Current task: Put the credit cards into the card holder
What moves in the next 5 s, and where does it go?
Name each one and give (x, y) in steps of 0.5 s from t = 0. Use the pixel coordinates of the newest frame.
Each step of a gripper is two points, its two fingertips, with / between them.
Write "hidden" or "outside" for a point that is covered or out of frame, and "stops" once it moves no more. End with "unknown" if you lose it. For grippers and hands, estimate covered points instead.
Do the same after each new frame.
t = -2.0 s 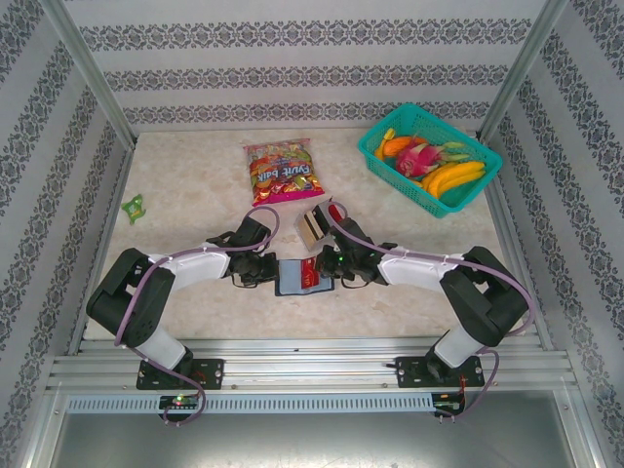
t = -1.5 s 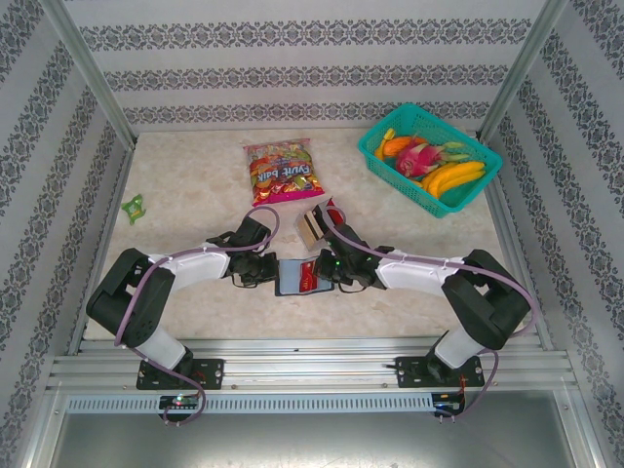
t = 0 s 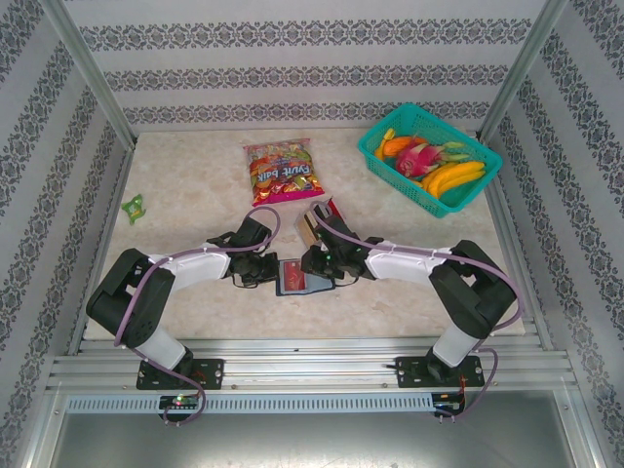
black credit card: (324, 216) hidden hidden hidden hidden hidden hidden hidden hidden (325, 214) (332, 200)
robot's left gripper: (275, 276)/(277, 276) (274, 269)/(280, 268) (276, 253)/(289, 249) (284, 235)/(300, 227) (291, 230)/(305, 219) (294, 234)/(306, 224) (295, 234)/(306, 225) (295, 234)/(306, 225) (295, 234)/(306, 225) (292, 233)/(305, 224) (293, 220)/(307, 209)
robot's right gripper: (304, 267)/(310, 269) (312, 250)/(323, 251) (327, 224)/(340, 223) (322, 216)/(333, 213) (319, 217)/(330, 213) (321, 218)/(330, 212) (324, 215)/(330, 211) (325, 214)/(328, 211) (323, 211)/(324, 210) (323, 207)/(324, 207) (338, 197)/(339, 197)

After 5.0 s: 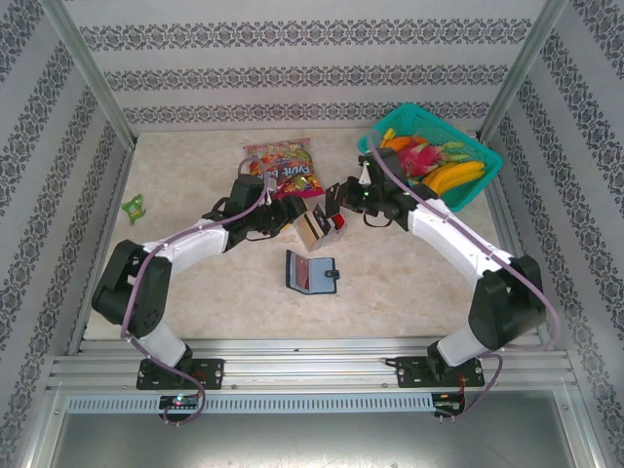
black credit card: (332, 200) (326, 196) (321, 197) (323, 232) (307, 273) (303, 276) (309, 274) (311, 273) (314, 272) stops
robot's left gripper: (293, 220)/(306, 209) (312, 200)/(317, 192) (315, 195)/(315, 194) (313, 218)/(314, 218) (301, 274)/(301, 274) (299, 274)/(299, 274) (306, 271)/(306, 271) (309, 270)/(309, 270) stops
robot's right gripper: (338, 197)/(339, 197) (331, 196)/(332, 196) (331, 192)/(331, 193) (342, 230)/(345, 232) (329, 267)/(329, 267) (327, 270)/(327, 270) (331, 271)/(331, 271) (332, 269)/(332, 269) (346, 263)/(352, 266) (347, 267)/(349, 268) (346, 267)/(346, 267)

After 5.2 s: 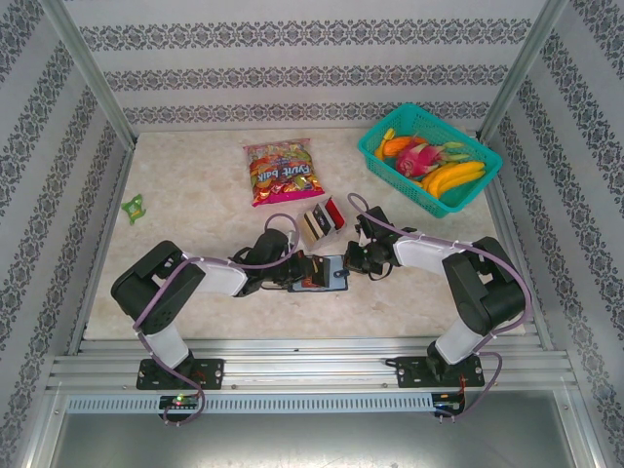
black credit card: (316, 271) (318, 273) (322, 274) (325, 275) (328, 275) (331, 276) (333, 276) (334, 277) stops
robot's left gripper: (315, 270)/(316, 270) (311, 273)/(316, 271) (315, 274)/(324, 271) (318, 275)/(329, 271) (318, 278)/(330, 276) (306, 273)/(322, 271) (285, 272)/(303, 270) (288, 278)/(301, 275) (297, 279)/(298, 279) stops
robot's right gripper: (345, 267)/(346, 267) (342, 266)/(343, 266) (341, 267)/(341, 267) (341, 267)/(341, 267) (341, 267)/(341, 267) (347, 268)/(347, 269) (343, 251)/(353, 252) (323, 274)/(326, 274) (339, 276)/(343, 276) (363, 274)/(368, 274) (367, 273)/(371, 274)

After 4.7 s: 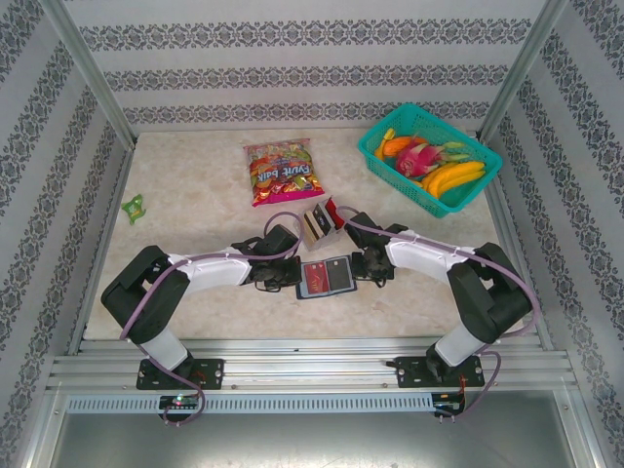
robot's left gripper: (297, 279)/(298, 279) (297, 278)/(298, 278) (294, 265)/(302, 264) (279, 242)/(293, 234) (289, 231)/(301, 221) (289, 233)/(300, 223) (287, 234)/(297, 224) (281, 231)/(291, 221) stops
robot's right gripper: (364, 276)/(368, 276) (367, 266)/(372, 268) (354, 240)/(361, 241) (317, 222)/(325, 221) (311, 223)/(320, 220) (311, 224)/(322, 219) (310, 226)/(321, 221) (312, 229)/(321, 223) (315, 227)/(323, 222) stops

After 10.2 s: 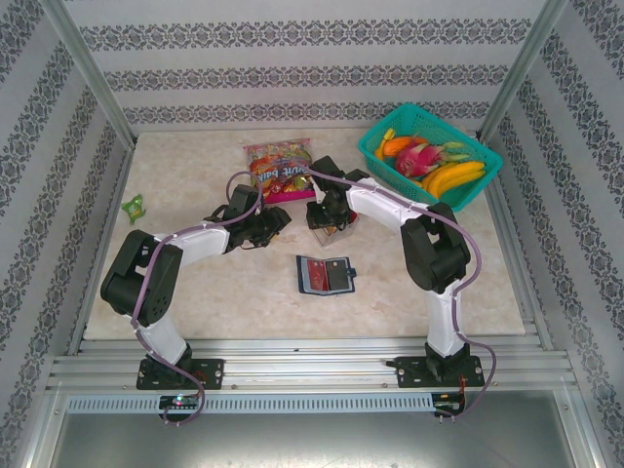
gold credit card: (326, 224) (326, 224) (326, 223) (325, 224) (324, 224) (323, 224) (323, 222) (341, 228) (335, 260) (340, 268) (348, 269)
robot's left gripper: (278, 232)/(288, 222) (278, 232)/(288, 221) (278, 232)/(289, 222) (278, 232)/(289, 222) (279, 232)/(289, 222) (279, 232)/(289, 222) (278, 232)/(289, 221) (276, 238)/(288, 227) (291, 269)/(304, 262) (297, 274)/(299, 272) (297, 275)/(298, 274)
robot's right gripper: (314, 225)/(322, 224) (315, 221)/(322, 221) (316, 222)/(325, 221) (314, 224)/(322, 222) (314, 222)/(320, 221) (318, 220)/(320, 219) (322, 215)/(323, 215) (346, 214)/(346, 214) (337, 261)/(338, 261) (349, 266)/(349, 266) (358, 265)/(359, 265)

